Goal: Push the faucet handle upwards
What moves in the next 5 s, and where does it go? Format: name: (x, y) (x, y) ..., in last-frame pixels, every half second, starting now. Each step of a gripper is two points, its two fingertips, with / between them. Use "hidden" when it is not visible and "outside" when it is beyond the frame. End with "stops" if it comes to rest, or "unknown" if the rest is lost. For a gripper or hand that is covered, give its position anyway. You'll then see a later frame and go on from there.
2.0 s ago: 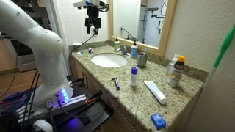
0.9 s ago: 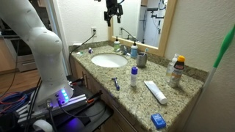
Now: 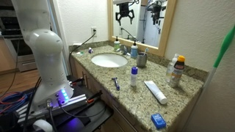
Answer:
gripper: (131, 24)/(121, 26) (123, 30)/(114, 29) (121, 31)/(113, 30) (121, 31)/(113, 30) (123, 37)/(116, 35) (124, 43)/(118, 41) (125, 47)/(119, 45) (123, 47)/(120, 46) (122, 47)/(120, 46) (123, 46)/(121, 45) (123, 28)/(121, 27)

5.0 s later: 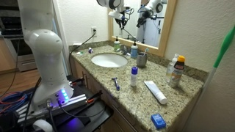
gripper: (123, 28)/(121, 27) (123, 32)/(117, 31) (122, 38)/(115, 36) (122, 43)/(116, 41) (123, 44)/(117, 42) (122, 46)/(117, 43) (121, 46)/(118, 45) (121, 46)/(120, 45) (123, 44)/(121, 43) (125, 43)/(124, 42) (128, 26)/(122, 24)

